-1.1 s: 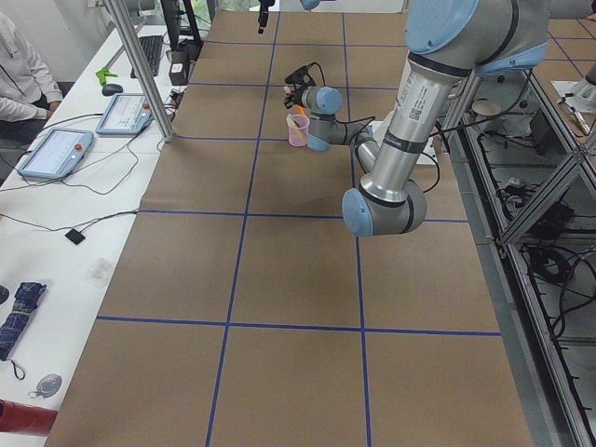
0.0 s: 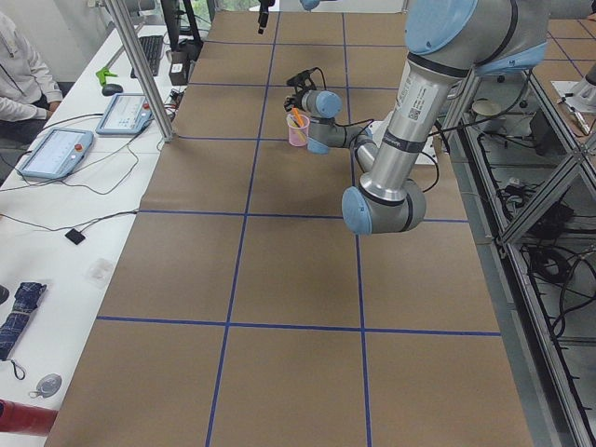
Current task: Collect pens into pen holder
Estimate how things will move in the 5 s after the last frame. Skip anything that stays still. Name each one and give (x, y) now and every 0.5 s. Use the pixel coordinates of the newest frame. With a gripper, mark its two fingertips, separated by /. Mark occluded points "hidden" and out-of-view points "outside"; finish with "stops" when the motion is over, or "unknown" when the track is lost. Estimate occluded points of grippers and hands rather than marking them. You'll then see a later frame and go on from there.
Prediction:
robot's left gripper: (288, 100)/(293, 97) (283, 103)/(296, 95) (262, 132)/(280, 120) (230, 175)/(248, 161) (211, 233)/(232, 213) (219, 309)/(237, 282) (229, 331)/(245, 301) (245, 333)/(260, 302) (253, 334)/(267, 304) (251, 330)/(266, 300) (250, 329)/(266, 299)
robot's right gripper: (261, 36)/(260, 26) (260, 34)/(260, 24) (266, 20)/(264, 11) (277, 10)/(274, 1) (293, 11)/(291, 2) (299, 11)/(298, 2) stops

